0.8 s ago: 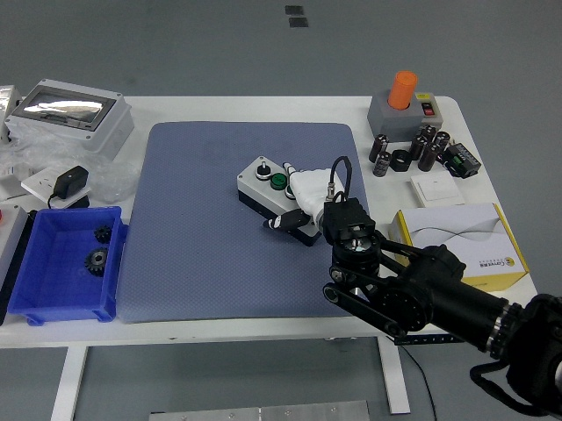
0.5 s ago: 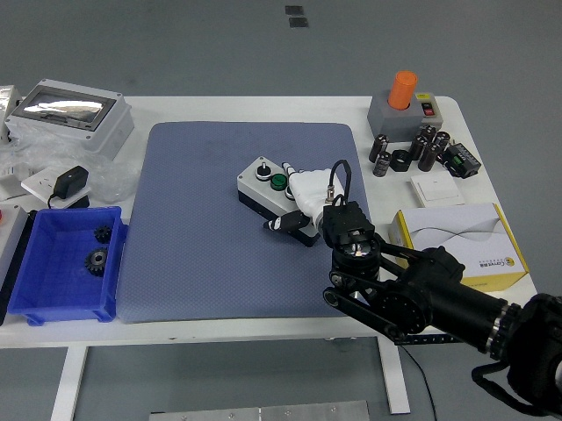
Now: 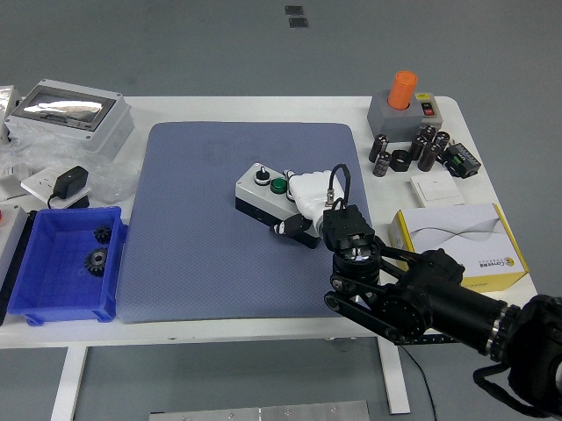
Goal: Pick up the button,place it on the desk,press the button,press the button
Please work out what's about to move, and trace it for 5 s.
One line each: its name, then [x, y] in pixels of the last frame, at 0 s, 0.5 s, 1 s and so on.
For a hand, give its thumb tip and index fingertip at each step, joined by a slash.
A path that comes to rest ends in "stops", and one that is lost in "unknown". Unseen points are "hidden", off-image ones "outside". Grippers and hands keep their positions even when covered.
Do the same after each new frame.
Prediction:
grey push-button control box: [284, 205] [282, 199] [253, 195] [231, 198] [238, 229] [240, 244] [239, 241] [241, 243] [244, 243] [249, 240] [252, 239]
white five-fingered robot hand: [273, 229]/[284, 173] [272, 223]/[283, 168] [242, 220]/[253, 162] [222, 225]/[229, 164] [237, 257]/[227, 196] [239, 271]/[228, 213] [236, 268]/[228, 210] [239, 269]/[230, 212] [243, 267]/[231, 213] [250, 263]/[237, 210] [257, 259]/[242, 200]

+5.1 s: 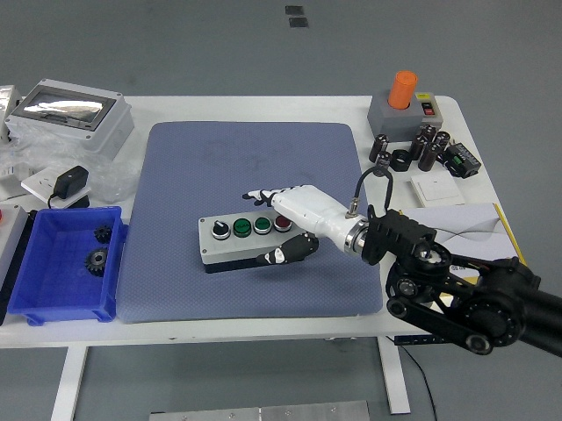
white five-fingered robot hand: [258, 259]/[243, 196] [309, 214]/[292, 140] [301, 255]/[278, 195] [299, 241]/[281, 218] [300, 231]/[285, 218] [299, 234]/[281, 219] [302, 194]/[283, 178] [358, 148]/[359, 119] [419, 120]/[437, 86] [429, 109]/[445, 92] [432, 107]/[433, 92]

